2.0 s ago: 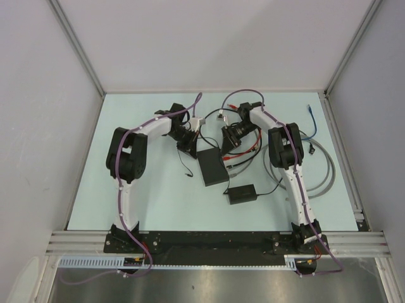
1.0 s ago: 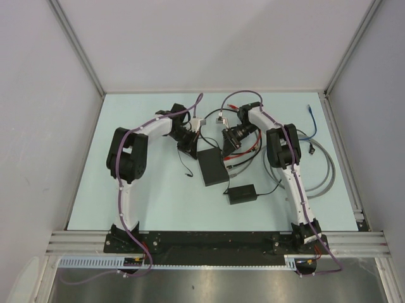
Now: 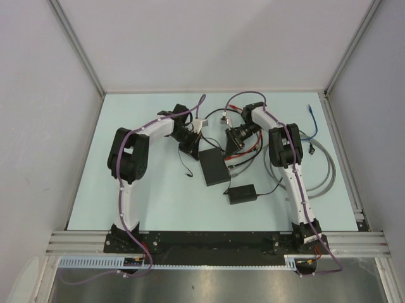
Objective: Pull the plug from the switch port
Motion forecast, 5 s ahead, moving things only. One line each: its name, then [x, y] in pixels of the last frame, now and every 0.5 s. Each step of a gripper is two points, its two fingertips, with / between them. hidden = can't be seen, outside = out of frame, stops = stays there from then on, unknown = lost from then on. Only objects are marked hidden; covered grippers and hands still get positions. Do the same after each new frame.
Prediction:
red ethernet cable: [249, 133] [249, 133] [249, 135] [250, 135] [253, 135] [266, 122] [286, 117] [299, 120] stops
robot's left gripper: [199, 159]/[199, 159] [199, 160]/[199, 160] [207, 154]/[207, 154] [214, 163]/[214, 163] [215, 161]/[215, 161] [215, 161]/[215, 161] [215, 161]/[215, 161] [213, 155]/[213, 155] [200, 159]/[200, 159] [200, 162]/[200, 162] [200, 146]/[200, 146]
robot's right gripper: [225, 158]/[225, 158] [225, 159]/[225, 159] [225, 161]/[226, 161] [226, 161]/[227, 161] [233, 161]/[233, 161] [242, 149]/[242, 149] [267, 131]/[267, 131] [255, 133]/[259, 132] [233, 161]/[235, 159] [230, 167]/[231, 166] [230, 167]/[231, 166]

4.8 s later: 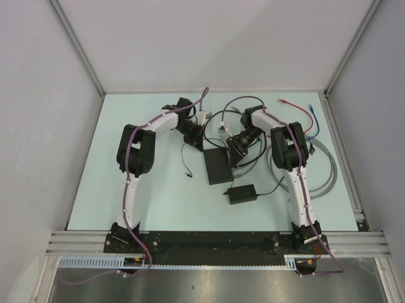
black ethernet cable: [237, 136] [237, 136] [237, 136] [237, 136] [237, 136] [237, 136] [237, 136] [237, 135] [242, 132] [252, 128] [257, 126]
robot's left gripper: [203, 151]/[203, 151] [204, 143]/[204, 143] [211, 156]/[211, 156] [211, 158]/[211, 158] [211, 158]/[211, 158] [211, 158]/[211, 158] [211, 158]/[211, 158] [211, 158]/[211, 158] [211, 158]/[211, 158] [217, 150]/[217, 150] [212, 146]/[212, 146]
robot's right gripper: [229, 168]/[230, 167] [232, 164]/[233, 163] [232, 164]/[233, 164] [230, 167]/[231, 167] [234, 166]/[235, 166] [232, 167]/[233, 167] [232, 168]/[233, 168] [234, 167]/[234, 167] [239, 160]/[240, 159] [252, 132]/[253, 131] [266, 127]/[267, 126]

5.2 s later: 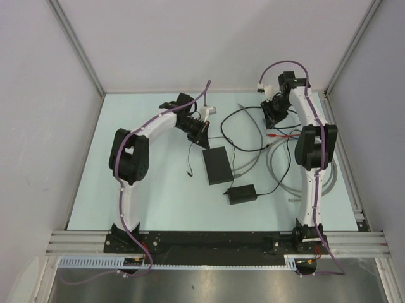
robot's left gripper: [209, 149]/[209, 149] [207, 149]/[207, 149] [202, 157]/[202, 157] [203, 142]/[203, 142] [208, 151]/[208, 151] [210, 156]/[210, 156] stops
robot's right gripper: [267, 128]/[271, 126] [250, 143]/[254, 140] [238, 165]/[241, 163] [238, 166]/[242, 165] [235, 163]/[238, 162] [234, 167]/[236, 166] [235, 170]/[236, 169] [235, 171]/[235, 171] [235, 171]/[235, 171] [236, 171]/[236, 171] [243, 168]/[243, 167]

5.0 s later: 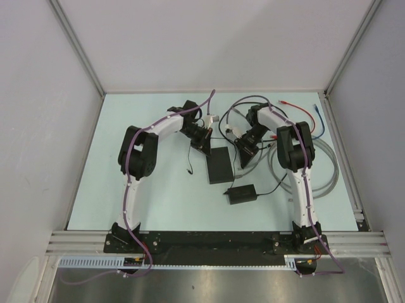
robot's left gripper: [211, 156]/[211, 156] [209, 153]/[209, 153] [204, 157]/[204, 157] [200, 165]/[200, 165] [199, 155]/[199, 155] [204, 155]/[204, 155] [206, 157]/[206, 157] stops
robot's right gripper: [243, 168]/[243, 167] [244, 136]/[244, 136] [243, 163]/[245, 161] [226, 166]/[228, 165] [231, 161]/[232, 159] [235, 168]/[237, 165] [229, 169]/[232, 167] [229, 171]/[230, 169] [229, 175]/[231, 173] stops

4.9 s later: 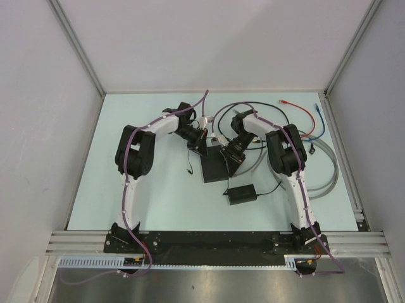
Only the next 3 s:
red ethernet cable: [302, 121] [302, 121] [302, 121] [307, 117] [315, 114] stops
black ethernet cable: [254, 126] [254, 126] [255, 125] [259, 122] [263, 121] stops
short grey ethernet cable: [254, 142] [255, 142] [258, 143] [273, 128] [283, 119] stops
blue ethernet cable: [305, 130] [305, 130] [305, 130] [310, 129] [319, 127] stops
thin black power adapter cord: [213, 151] [213, 151] [214, 151] [221, 151] [225, 148] stops
robot's left gripper: [208, 158]/[208, 158] [208, 158]/[208, 158] [208, 158]/[208, 158] [209, 158]/[209, 158] [209, 158]/[209, 158] [202, 147]/[212, 151] [183, 94]/[199, 100]
robot's right gripper: [230, 176]/[231, 176] [231, 176]/[231, 176] [240, 178]/[240, 177] [249, 151]/[249, 150] [268, 132]/[268, 131] [244, 135]/[251, 129] [255, 76]/[276, 72]

